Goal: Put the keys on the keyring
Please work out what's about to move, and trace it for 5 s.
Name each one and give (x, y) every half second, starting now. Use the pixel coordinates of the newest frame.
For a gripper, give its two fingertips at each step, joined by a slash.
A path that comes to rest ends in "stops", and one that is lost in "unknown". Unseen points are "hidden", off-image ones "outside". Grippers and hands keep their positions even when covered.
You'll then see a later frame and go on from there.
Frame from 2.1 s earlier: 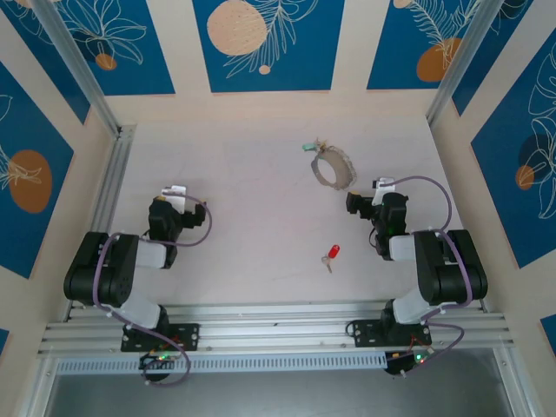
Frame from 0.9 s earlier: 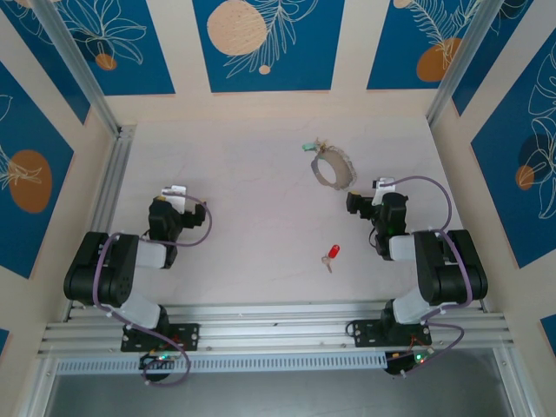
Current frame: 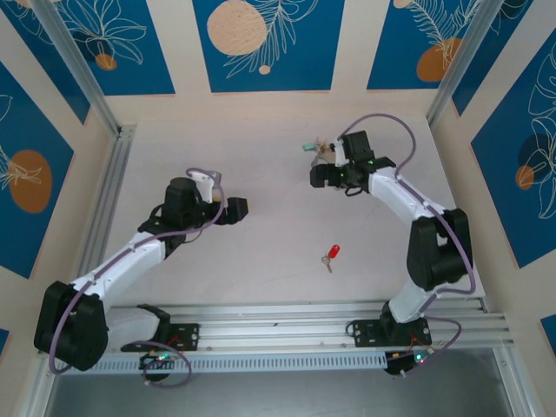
metal keyring holder with tagged keys: (333, 165) (333, 165) (333, 165) (333, 165) (333, 165) (333, 166) (333, 165) (332, 165) (331, 166) (317, 182) (280, 224)
robot's right gripper: (316, 178)/(342, 177) (302, 164)/(320, 163) (302, 168)/(319, 168) (300, 173)/(317, 172) (299, 173)/(317, 172) (303, 170)/(323, 169) (298, 174)/(318, 173) (302, 173)/(323, 171) (301, 172)/(321, 170) (291, 190)/(311, 189) (249, 232)/(268, 230)

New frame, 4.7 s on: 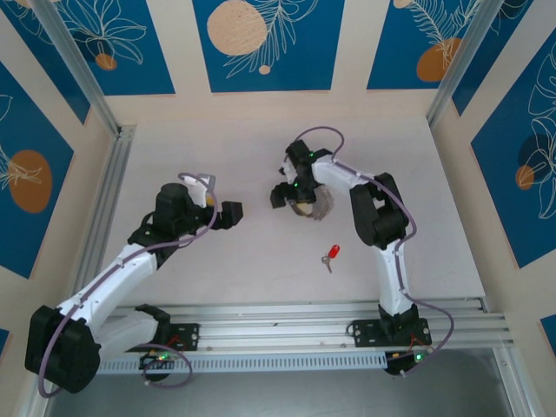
metal keyring holder with tagged keys: (308, 193) (261, 244) (255, 248) (255, 248) (254, 250) (252, 252) stops
robot's left gripper: (218, 201)/(242, 205) (210, 214)/(234, 215) (217, 222)/(227, 222) (235, 219)/(239, 219) (238, 224)/(240, 223) (237, 225)/(241, 225) (236, 227)/(239, 226) (237, 225)/(241, 225) stops
robot's right gripper: (276, 208)/(296, 205) (233, 249)/(251, 248) (271, 203)/(286, 204) (264, 206)/(276, 204) (260, 222)/(269, 221) (260, 233)/(268, 232) (264, 243)/(271, 241) (259, 224)/(266, 221) (257, 230)/(263, 227) (257, 243)/(262, 240) (257, 225)/(263, 219)

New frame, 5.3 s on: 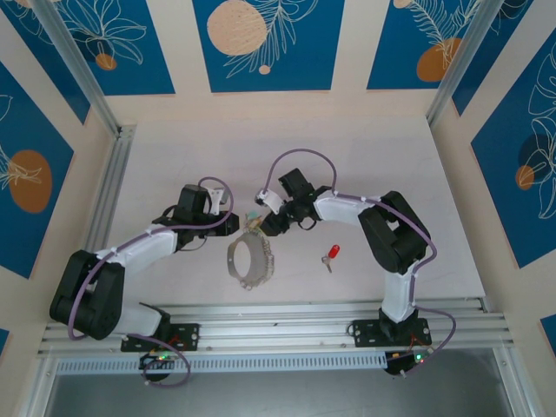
robot's right gripper: (261, 229)/(265, 223) (258, 232)/(260, 225) (259, 238)/(261, 231) (257, 239)/(259, 232) (252, 234)/(253, 231) (254, 235)/(254, 233) (254, 238)/(255, 234) stops

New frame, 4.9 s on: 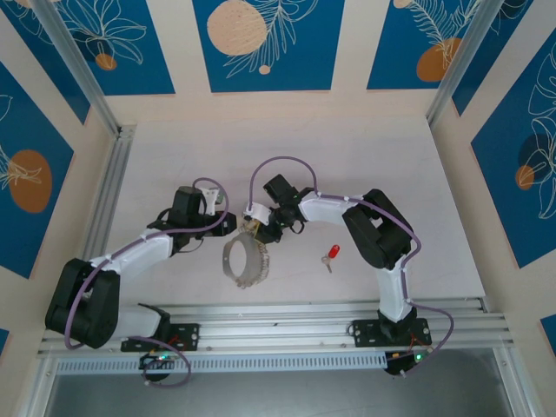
metal keyring holder with tagged keys: (246, 255) (244, 255) (243, 258) (242, 256) (244, 252) (247, 250) (250, 249) (253, 248) (256, 244) (259, 239) (261, 241)
robot's left gripper: (232, 221)/(237, 221) (232, 221)/(237, 221) (232, 221)/(237, 221) (232, 221)/(237, 220) (231, 219)/(236, 219) (226, 208)/(230, 209) (235, 211)/(237, 213) (249, 221)/(250, 223) (255, 223)/(255, 225) (259, 228)/(259, 231) (262, 231)/(262, 233)
robot's right gripper: (256, 239)/(257, 235) (255, 240)/(256, 236) (256, 242)/(256, 238) (256, 240)/(256, 240) (257, 230)/(257, 230) (253, 224)/(253, 224) (251, 215)/(251, 215) (256, 222)/(256, 222) stops

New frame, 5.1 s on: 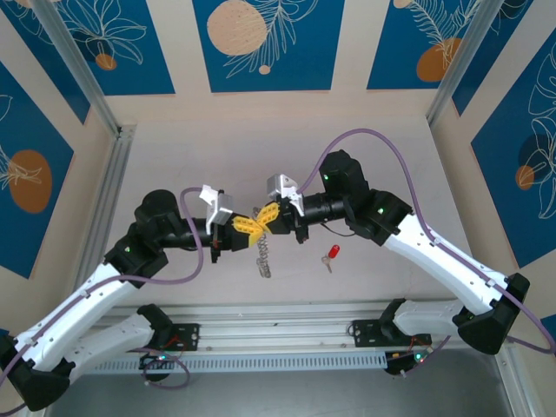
robot's left gripper: (262, 232)/(262, 232) (259, 229)/(260, 233) (258, 216)/(260, 231) (262, 218)/(262, 224) (261, 222)/(261, 223) (260, 227)/(260, 228) (259, 236)/(259, 237) (264, 232)/(264, 233) (262, 225)/(262, 226) stops
robot's right gripper: (257, 223)/(257, 223) (263, 231)/(263, 231) (262, 227)/(262, 227) (264, 226)/(264, 226) (264, 225)/(264, 225) (270, 227)/(272, 212) (279, 245)/(280, 232) (277, 242)/(276, 230) (287, 242)/(287, 232) (279, 240)/(278, 234) (272, 239)/(272, 235)

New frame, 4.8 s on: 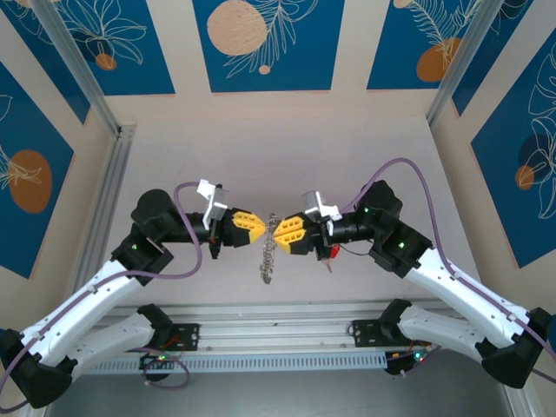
robot's left gripper: (264, 226)/(264, 227) (264, 227)/(263, 227) (264, 227)/(263, 227) (263, 228)/(263, 229) (263, 232)/(263, 232) (263, 231)/(263, 232) (262, 229)/(262, 231) (248, 218)/(250, 234) (255, 228)/(256, 235) (260, 235)/(260, 236) (262, 238)/(262, 239)
robot's right gripper: (275, 240)/(274, 235) (271, 238)/(271, 234) (271, 237)/(270, 235) (277, 243)/(275, 231) (275, 239)/(274, 229) (271, 242)/(270, 234) (269, 237)/(269, 237) (265, 227)/(265, 227) (265, 237)/(265, 236) stops

